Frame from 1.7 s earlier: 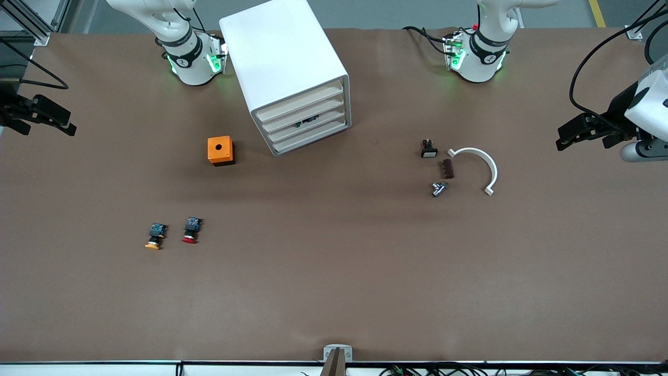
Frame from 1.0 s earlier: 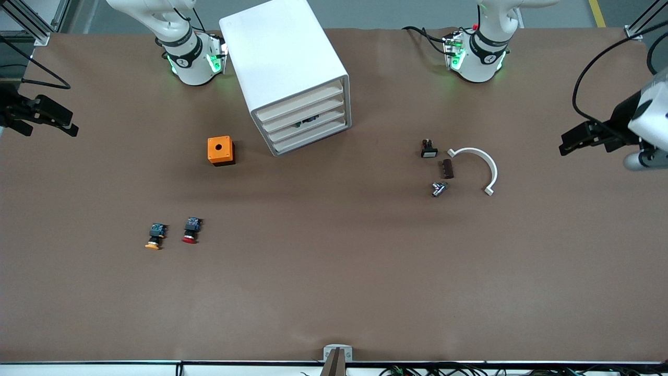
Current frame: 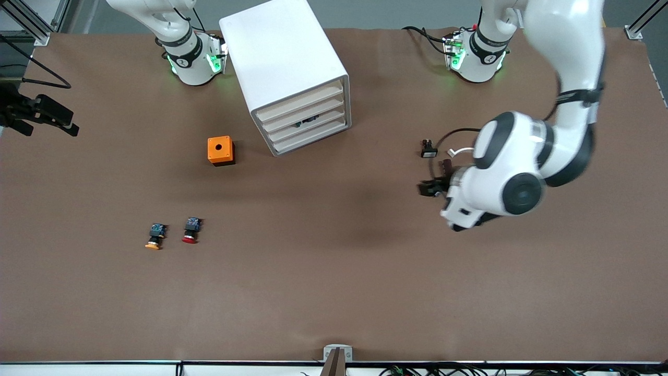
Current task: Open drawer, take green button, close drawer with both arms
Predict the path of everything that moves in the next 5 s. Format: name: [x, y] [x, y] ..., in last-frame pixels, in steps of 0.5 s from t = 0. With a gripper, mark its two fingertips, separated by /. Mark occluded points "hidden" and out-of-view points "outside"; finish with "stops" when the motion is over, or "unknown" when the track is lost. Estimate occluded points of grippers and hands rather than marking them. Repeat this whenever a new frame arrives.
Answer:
white drawer: [296, 107] [296, 107] [296, 107] [296, 107] [296, 107] [296, 107] [300, 112] [306, 124] [315, 142] stops
green push button: [308, 121] [308, 121] [308, 121] [308, 121] [308, 121] [308, 121] [312, 128] [319, 140] [328, 159] stops
robot's left gripper: [427, 184]/[457, 174] [368, 184]/[387, 161] [346, 171]/[353, 145] [337, 147]/[339, 128] [332, 126]/[332, 113] [329, 110]/[329, 107] [331, 114]/[331, 112] [344, 135]/[344, 133] [352, 153]/[352, 151] [352, 173]/[357, 157] [358, 194]/[373, 169]
robot's right gripper: [33, 132]/[76, 132] [34, 132]/[76, 133] [30, 132]/[73, 132] [29, 133]/[72, 133] [30, 133]/[73, 134] [30, 133]/[73, 134] [30, 133]/[73, 134] [30, 134]/[73, 134] [33, 136]/[75, 137] [48, 154]/[88, 155] [57, 164]/[96, 165]

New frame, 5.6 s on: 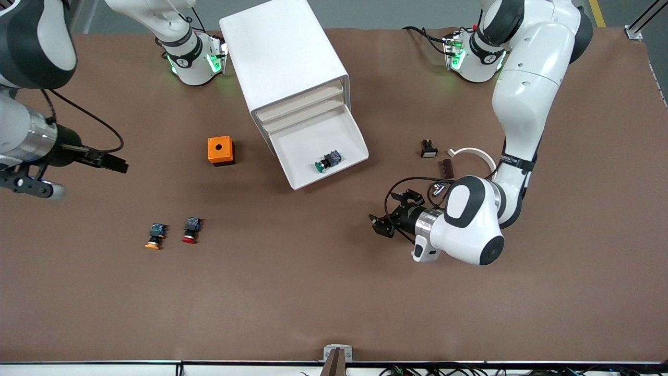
robot's left gripper: [371, 217]/[391, 196] [384, 240]/[406, 222] [399, 251]/[423, 232] [393, 247]/[416, 227] stops
robot's right gripper: [90, 159]/[125, 169] [140, 148]/[170, 166] [187, 147]/[213, 168] [227, 149]/[250, 172] [270, 151]/[291, 174] [299, 146]/[318, 168] [312, 148]/[329, 170] [318, 149]/[334, 171] [320, 148]/[336, 170] [322, 152]/[334, 169] [324, 156]/[331, 166]

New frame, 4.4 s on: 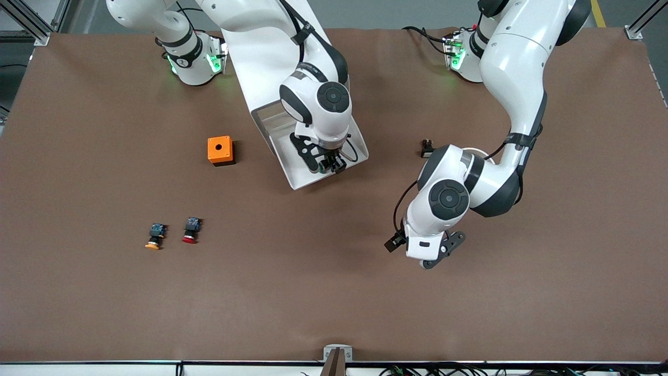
white drawer: [316, 143] [316, 143] [316, 143] [316, 143] [316, 143] [316, 143] [315, 140] [307, 126] [301, 115] [296, 107] [296, 107]
green push button: [329, 161] [320, 168] [312, 175] [302, 183] [272, 202] [250, 215] [228, 224] [214, 231] [213, 231] [217, 231] [225, 228]
robot's left gripper: [393, 244]/[416, 225] [393, 244]/[416, 225] [388, 241]/[411, 222] [371, 227]/[396, 211] [343, 205]/[369, 193] [329, 192]/[355, 182] [320, 182]/[346, 174] [307, 167]/[333, 160] [295, 150]/[321, 143] [290, 139]/[315, 132] [294, 154]/[320, 145]
robot's right gripper: [322, 152]/[334, 169] [324, 156]/[331, 166] [322, 161]/[329, 171] [299, 174]/[309, 183] [267, 194]/[279, 201] [245, 208]/[257, 213] [223, 216]/[236, 220] [207, 225]/[220, 227] [203, 229]/[215, 230] [209, 228]/[221, 229] [217, 226]/[229, 227]

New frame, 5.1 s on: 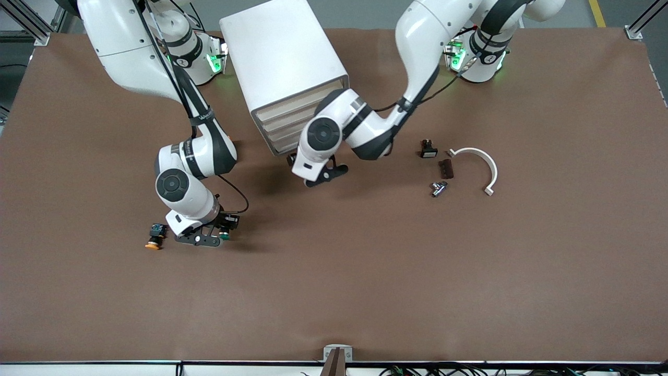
robot's left gripper: [297, 160]/[323, 150] [331, 198]/[355, 181] [363, 216]/[387, 197] [432, 201]/[463, 189] [510, 169]/[546, 166] [532, 160]/[567, 159] [558, 158]/[596, 157] [583, 142]/[626, 141] [579, 145]/[622, 145] stops
robot's right gripper: [218, 226]/[231, 227] [222, 224]/[235, 226] [215, 224]/[240, 227] [213, 224]/[240, 228] [207, 226]/[235, 230] [198, 233]/[227, 237] [197, 233]/[226, 237] [204, 233]/[233, 236] [205, 232]/[234, 235] [203, 229]/[232, 232] [168, 219]/[201, 221]

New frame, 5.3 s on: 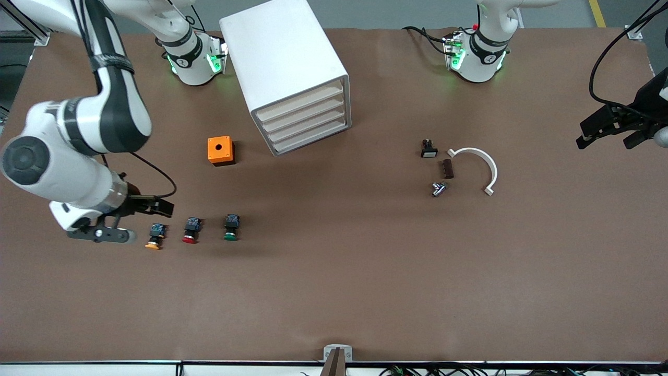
robot's left gripper: [580, 146]/[624, 145] [581, 146]/[624, 145] [581, 145]/[625, 145] [581, 146]/[625, 146] [581, 146]/[625, 146] [580, 146]/[624, 146] [572, 146]/[615, 146] [568, 149]/[610, 149] [567, 147]/[608, 146] [569, 143]/[613, 142] [570, 142]/[614, 143]
robot's right gripper: [135, 211]/[169, 214] [83, 176]/[120, 182] [58, 168]/[98, 169] [42, 167]/[83, 169] [26, 152]/[67, 155] [22, 136]/[64, 137] [32, 129]/[74, 129] [32, 126]/[75, 126] [29, 123]/[72, 124] stops

